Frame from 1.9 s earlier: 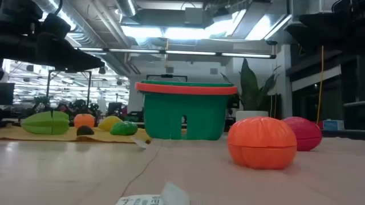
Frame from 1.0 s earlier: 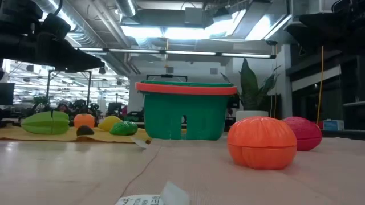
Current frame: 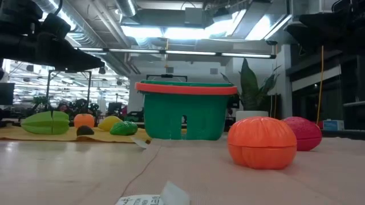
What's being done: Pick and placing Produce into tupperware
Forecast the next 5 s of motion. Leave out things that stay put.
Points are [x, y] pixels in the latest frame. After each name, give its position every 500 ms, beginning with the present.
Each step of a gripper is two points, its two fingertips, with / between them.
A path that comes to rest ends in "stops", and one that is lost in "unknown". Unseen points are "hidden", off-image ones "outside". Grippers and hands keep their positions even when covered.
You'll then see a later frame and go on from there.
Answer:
robot's left gripper: [105, 66]/[101, 63] [105, 66]/[101, 63] [105, 66]/[101, 63] [105, 66]/[101, 63] [105, 66]/[101, 63] [105, 66]/[101, 62] [106, 58]/[103, 52] [112, 50]/[109, 44] [125, 52]/[122, 49] [122, 62]/[118, 59] [121, 64]/[120, 63]
robot's right gripper: [304, 16]/[291, 26] [304, 16]/[291, 26] [304, 16]/[291, 26] [304, 16]/[291, 26] [304, 16]/[291, 26] [304, 16]/[291, 28] [295, 27]/[285, 37] [277, 22]/[270, 29] [253, 25]/[249, 32] [249, 49]/[244, 54] [270, 62]/[259, 64]

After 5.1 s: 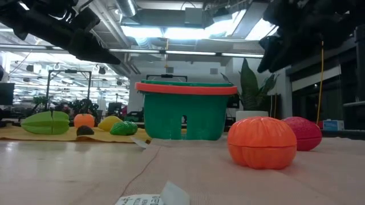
robot's right gripper: [274, 74]/[262, 74] [299, 98]/[284, 98] [324, 117]/[300, 114] [319, 136]/[294, 130] [321, 137]/[295, 131] [318, 137]/[296, 131] [316, 137]/[292, 130] [314, 136]/[283, 127] [325, 148]/[290, 140] [320, 151]/[287, 141] [319, 144]/[285, 135]

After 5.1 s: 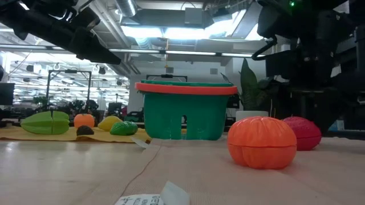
tan toy potato: hidden hidden hidden [283, 116] [276, 96] [263, 62] [257, 51] [255, 50] [237, 61] [208, 58] [188, 59]
robot's left gripper: [121, 64]/[121, 62] [121, 64]/[121, 62] [121, 64]/[121, 62] [121, 64]/[121, 62] [121, 64]/[121, 62] [121, 64]/[121, 62] [120, 64]/[121, 62] [120, 64]/[121, 62] [120, 64]/[121, 62] [120, 65]/[120, 63] [117, 71]/[117, 69]
robot's right gripper: [318, 143]/[285, 135] [315, 143]/[284, 135] [304, 140]/[285, 135] [296, 135]/[281, 131] [287, 96]/[279, 96] [263, 55]/[260, 60] [256, 45]/[252, 52] [253, 48]/[251, 53] [232, 58]/[232, 62] [202, 54]/[204, 58] [182, 61]/[183, 64]

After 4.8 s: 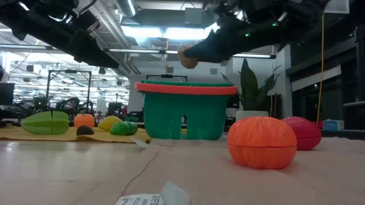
tan toy potato: [188, 56] [188, 62] [186, 72] [184, 83] hidden hidden hidden hidden [174, 125] stops
robot's right gripper: [184, 56]/[185, 59] [187, 60]/[187, 64] [195, 60]/[194, 65] [186, 80]/[184, 84] [182, 103]/[178, 104] [182, 108]/[179, 109] [181, 107]/[177, 108] [185, 80]/[182, 83] [210, 70]/[208, 74] [233, 80]/[234, 84] [243, 89]/[248, 93]

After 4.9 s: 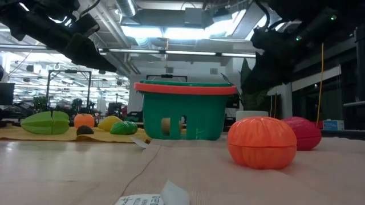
yellow toy banana: hidden hidden hidden hidden hidden hidden hidden [238, 136] [238, 130] [243, 109] [256, 94]
robot's right gripper: [243, 89]/[248, 93] [243, 88]/[249, 94] [241, 107]/[247, 111] [243, 124]/[248, 126] [243, 136]/[248, 136] [242, 139]/[246, 140] [242, 139]/[246, 140] [244, 139]/[244, 139] [244, 139]/[244, 139] [252, 106]/[253, 106] [258, 93]/[258, 93]

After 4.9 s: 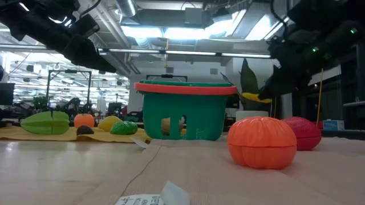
yellow toy banana: [257, 98] [253, 76] [250, 54] [221, 59] [204, 64] [200, 71] [197, 75] hidden hidden hidden hidden
robot's left gripper: [116, 72]/[115, 72] [116, 72]/[116, 71] [116, 72]/[116, 71] [115, 73]/[115, 72] [114, 75]/[113, 74] [114, 75]/[113, 74] [114, 76]/[113, 75] [113, 76]/[106, 72] stops
robot's right gripper: [261, 98]/[261, 98] [256, 64]/[256, 64] [251, 55]/[251, 55] [214, 58]/[214, 58] [209, 65]/[209, 65] [204, 67]/[204, 67] [200, 85]/[200, 85] [195, 92]/[195, 92] [194, 100]/[194, 100] [187, 97]/[186, 98] [191, 76]/[188, 80]

